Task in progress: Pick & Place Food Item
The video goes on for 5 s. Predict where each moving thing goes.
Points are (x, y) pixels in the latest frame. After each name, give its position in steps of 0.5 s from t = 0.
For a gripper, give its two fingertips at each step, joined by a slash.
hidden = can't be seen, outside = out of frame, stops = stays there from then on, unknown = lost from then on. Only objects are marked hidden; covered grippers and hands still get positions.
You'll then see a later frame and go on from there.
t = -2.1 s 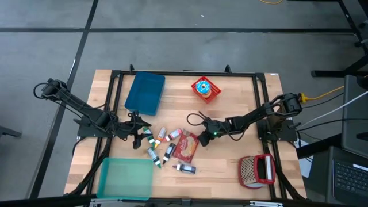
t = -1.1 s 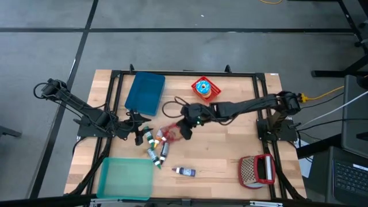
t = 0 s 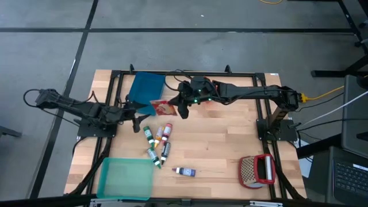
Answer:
red food packet: (163, 108) (161, 106) (160, 104) (156, 105) (148, 99) (146, 92) (147, 94) (148, 96) stops
robot's left gripper: (149, 106)/(151, 114) (154, 104)/(155, 112) (158, 101)/(159, 106) (156, 108)/(156, 108) (143, 100)/(143, 100) (142, 92)/(142, 92) (144, 96)/(144, 96) (140, 91)/(143, 94) (140, 79)/(144, 85) (144, 103)/(143, 110) (149, 121)/(147, 129)
robot's right gripper: (169, 103)/(169, 103) (167, 101)/(167, 101) (166, 102)/(166, 102) (163, 102)/(163, 98) (162, 99)/(162, 94) (163, 101)/(162, 95) (163, 103)/(162, 97) (164, 105)/(163, 100) (164, 106)/(163, 100) (164, 120)/(162, 113) (167, 135)/(164, 129)

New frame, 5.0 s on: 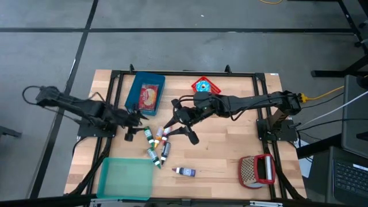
green paint bottle: (149, 136) (149, 136) (150, 137) (149, 137) (147, 140) (142, 153) (141, 165) (137, 171) (134, 177) (136, 177) (140, 176)
robot's left gripper: (149, 121)/(147, 129) (150, 130)/(146, 137) (149, 130)/(145, 136) (148, 130)/(146, 134) (147, 130)/(146, 132) (144, 149)/(142, 152) (143, 159)/(140, 160) (137, 169)/(134, 169) (137, 174)/(133, 174) (143, 167)/(135, 169) (149, 152)/(142, 156)
robot's right gripper: (167, 135)/(164, 129) (168, 136)/(165, 130) (168, 136)/(166, 130) (168, 136)/(165, 130) (168, 136)/(166, 130) (169, 136)/(166, 130) (165, 130)/(164, 123) (161, 126)/(161, 120) (158, 128)/(159, 122) (159, 130)/(159, 123) (159, 132)/(159, 125)

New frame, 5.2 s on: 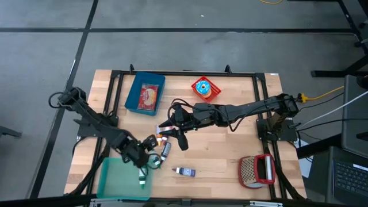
green paint bottle: (154, 158) (154, 158) (156, 158) (156, 159) (148, 160) (130, 168) (128, 182) (131, 189) (132, 190) (132, 189) (133, 186)
robot's left gripper: (152, 149)/(145, 153) (157, 151)/(150, 154) (157, 151)/(151, 154) (157, 151)/(154, 152) (150, 153)/(148, 155) (130, 161)/(128, 163) (130, 174)/(128, 176) (132, 182)/(129, 184) (133, 182)/(130, 184) (134, 182)/(131, 184) (133, 179)/(130, 181)
robot's right gripper: (159, 133)/(159, 127) (161, 135)/(160, 129) (161, 135)/(160, 129) (160, 135)/(160, 128) (183, 154)/(178, 146) (216, 151)/(211, 143) (224, 150)/(220, 143) (224, 149)/(221, 143) (235, 142)/(232, 136) (241, 140)/(238, 134) (241, 138)/(239, 132)

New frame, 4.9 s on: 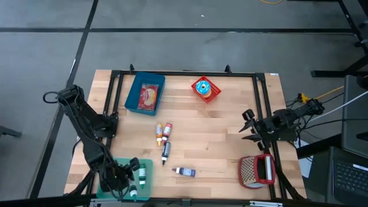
green paint bottle: (133, 189) (134, 176) (136, 172) stops
robot's left gripper: (133, 180)/(130, 182) (134, 168)/(132, 170) (138, 166)/(134, 167) (142, 162)/(135, 165) (148, 158)/(142, 160) (159, 144)/(154, 145) (162, 135)/(156, 136) (160, 132)/(155, 133) (154, 133)/(151, 135) (135, 138)/(132, 139) (121, 160)/(117, 161)

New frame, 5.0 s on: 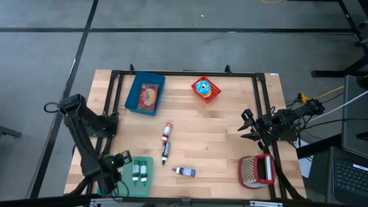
black paint bottle: (166, 153) (166, 153) (166, 153) (166, 153) hidden hidden hidden hidden (132, 163) (125, 168) (120, 171)
robot's left gripper: (121, 160)/(117, 161) (129, 169)/(125, 170) (131, 169)/(127, 171) (135, 164)/(129, 166) (158, 154)/(152, 156) (168, 148)/(162, 148) (168, 148)/(163, 147) (158, 149)/(155, 149) (131, 149)/(128, 151) (118, 154)/(115, 156) (119, 158)/(115, 159)

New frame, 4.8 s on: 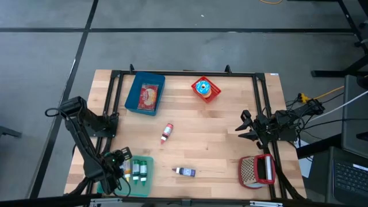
black paint bottle: (120, 171) hidden hidden hidden hidden hidden (112, 174) stops
robot's left gripper: (119, 157)/(115, 158) (117, 163)/(114, 165) (116, 168)/(112, 170) (120, 166)/(112, 169) (142, 154)/(136, 155) (163, 135)/(156, 135) (170, 131)/(164, 129) (170, 130)/(164, 128) (163, 134)/(160, 135) (143, 160)/(141, 162) (145, 172)/(142, 173)

